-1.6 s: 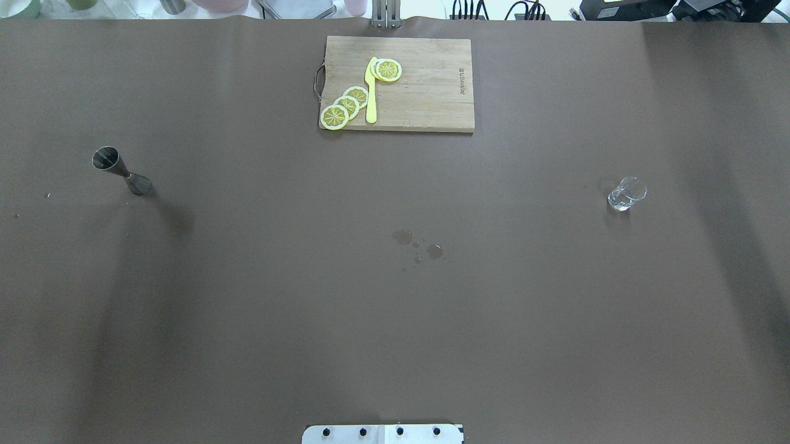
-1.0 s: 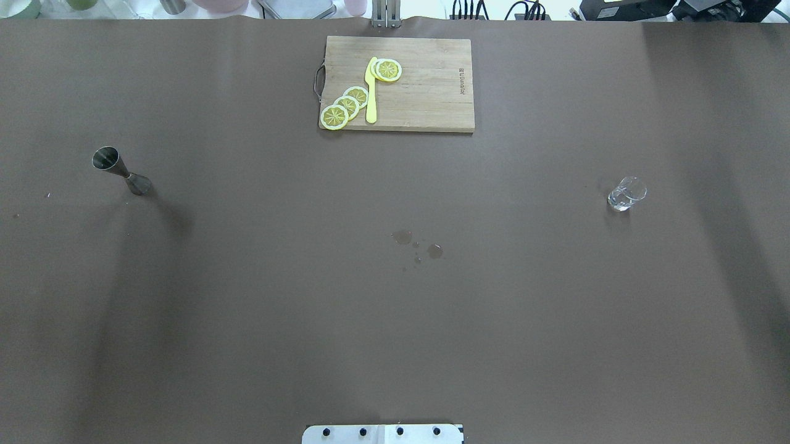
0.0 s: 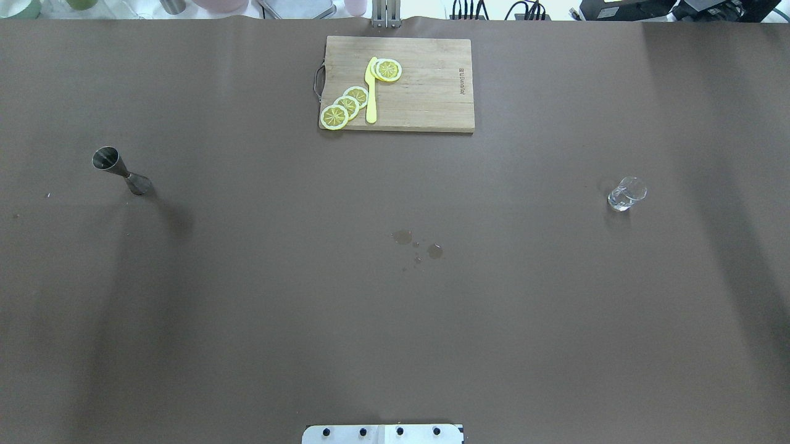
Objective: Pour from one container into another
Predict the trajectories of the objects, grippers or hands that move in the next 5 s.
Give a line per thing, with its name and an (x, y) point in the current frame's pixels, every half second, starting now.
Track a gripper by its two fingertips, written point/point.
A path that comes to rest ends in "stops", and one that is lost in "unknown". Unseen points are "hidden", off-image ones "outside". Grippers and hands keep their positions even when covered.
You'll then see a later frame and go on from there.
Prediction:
robot's right gripper: outside outside outside outside outside outside outside (785, 156)/outside (772, 153)/outside (781, 152)/outside (771, 163)/outside

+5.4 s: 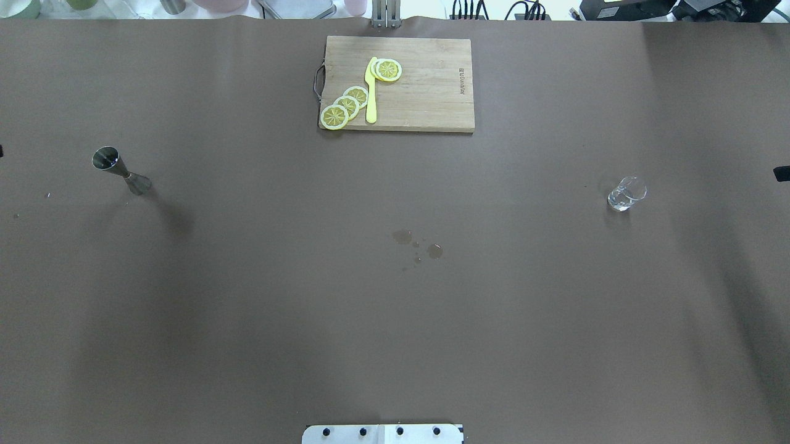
robot's left gripper: outside/(14, 156) (22, 195)/(80, 174) (47, 200)/(105, 184) (49, 215)/(103, 201) (63, 213)/(117, 209) (63, 198)/(119, 197) (30, 173)/(91, 172) (51, 181)/(108, 174) (90, 203)/(139, 190) (94, 208)/(144, 198) (99, 211)/(148, 201)
robot's right gripper: (772, 179)/outside (763, 202)/outside (739, 206)/(768, 180) (708, 211)/(729, 181) (688, 201)/(706, 170) (675, 197)/(689, 165) (672, 212)/(683, 180) (673, 209)/(684, 172) (653, 207)/(668, 169) (641, 213)/(656, 176) (638, 218)/(653, 181)

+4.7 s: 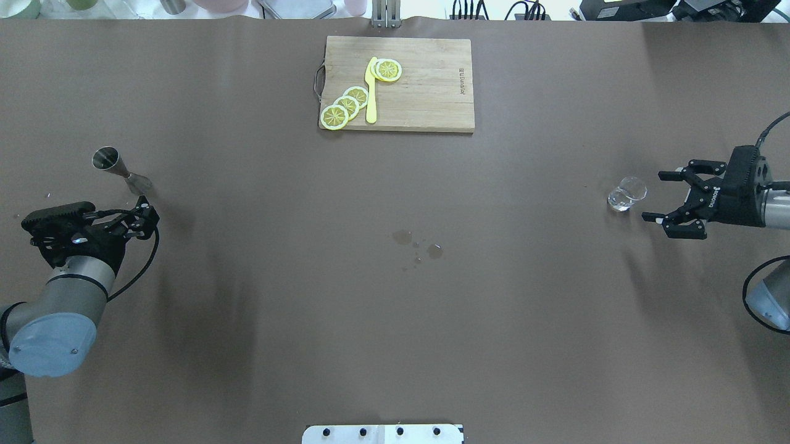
robot's left gripper: (94, 209)/(144, 199) (99, 213)/(148, 204) (98, 217)/(147, 207) (101, 212)/(148, 202) (100, 197)/(146, 186) (101, 190)/(148, 179) (104, 183)/(151, 172) (100, 176)/(146, 165) (104, 169)/(150, 157) stops
robot's right gripper: (639, 216)/(655, 179) (638, 217)/(653, 181) (632, 215)/(649, 180) (626, 208)/(644, 174) (623, 207)/(643, 175) (619, 215)/(639, 183) (616, 215)/(637, 184) (611, 213)/(632, 182) stops

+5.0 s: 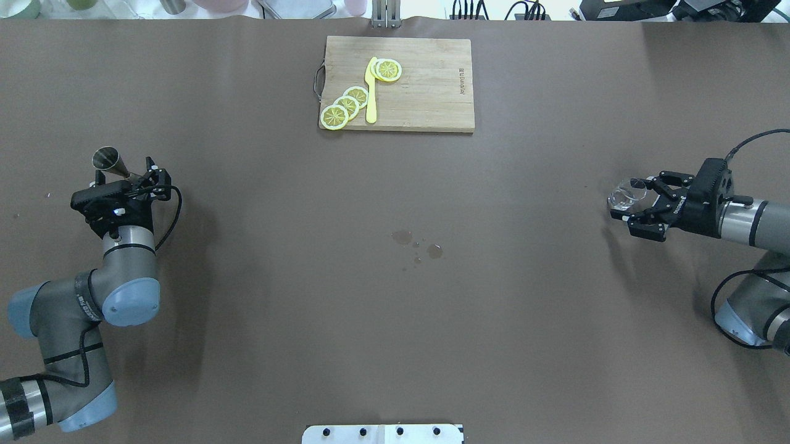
steel jigger: (122, 173) (122, 173) (122, 173) (122, 173) (122, 173) (122, 173) (122, 173) (121, 173) (118, 173) (123, 168) (139, 163)
small clear glass cup: (626, 194) (626, 194) (626, 194) (626, 194) (626, 194) (627, 195) (630, 194) (630, 188) (628, 180) (626, 156) (628, 140)
robot's left gripper: (103, 171)/(149, 159) (106, 175)/(151, 163) (106, 179)/(150, 166) (106, 180)/(148, 167) (102, 180)/(145, 167) (104, 178)/(145, 166) (111, 173)/(138, 165) (109, 172)/(136, 164) (112, 170)/(135, 163) (121, 166)/(132, 164) (134, 157)/(145, 155)
robot's right gripper: (608, 213)/(626, 184) (610, 218)/(627, 188) (611, 221)/(627, 191) (610, 220)/(627, 190) (613, 217)/(630, 188) (610, 212)/(626, 186) (612, 203)/(622, 186) (614, 200)/(624, 183) (611, 191)/(620, 174) (608, 168)/(616, 150) (607, 149)/(614, 131)

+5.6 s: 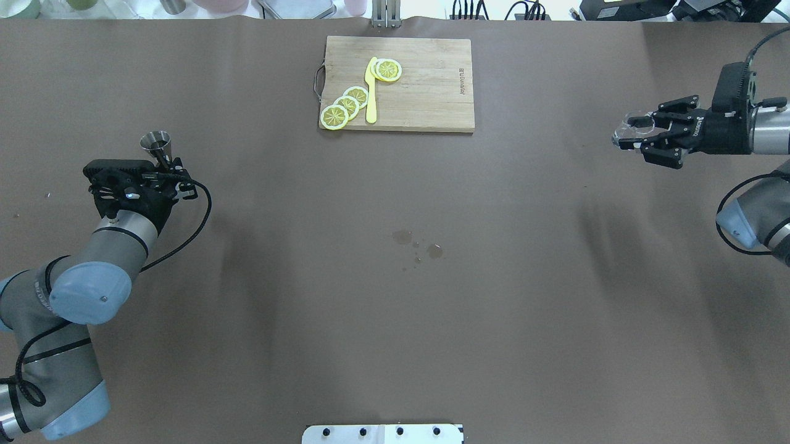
steel jigger: (165, 158) (199, 115) (254, 91) (287, 80) (301, 78) (318, 89) (348, 106) (380, 124) (399, 135) stops
small clear glass cup: (633, 131) (636, 123) (630, 121) (620, 122) (605, 115) (599, 104) (592, 100) (585, 97) (588, 102) (577, 108) (547, 111)
robot's left gripper: (167, 161)/(178, 162) (204, 111)/(216, 115) (263, 92)/(274, 97) (284, 84)/(295, 88) (299, 83)/(310, 87) (317, 93)/(327, 97) (354, 117)/(363, 123) (380, 134)/(388, 141) (397, 142)/(403, 152) stops
robot's right gripper: (615, 145)/(623, 126) (620, 139)/(627, 121) (610, 133)/(616, 113) (604, 140)/(606, 119) (590, 134)/(592, 113) (585, 124)/(586, 102) (559, 117)/(562, 92) (557, 114)/(561, 88) (573, 125)/(577, 97) (566, 131)/(567, 102) (519, 138)/(519, 108)

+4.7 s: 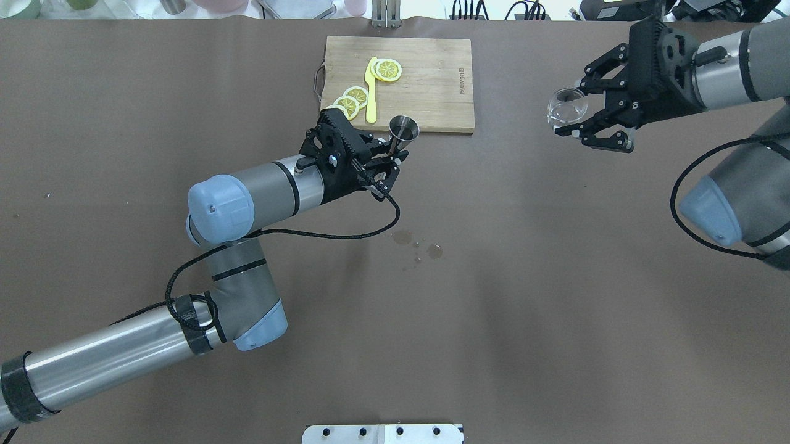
small clear glass cup: (568, 110) (531, 111) (495, 120) (474, 125) (467, 123) (456, 118) (451, 118) (445, 118) (439, 121) (436, 124) (433, 127)
robot's right gripper: (548, 134)/(548, 105) (504, 138)/(505, 109) (484, 149)/(485, 119) (470, 150)/(472, 121) (460, 149)/(463, 119) (452, 144)/(456, 115) (448, 144)/(452, 115) (445, 142)/(450, 114) (441, 145)/(443, 116) stops

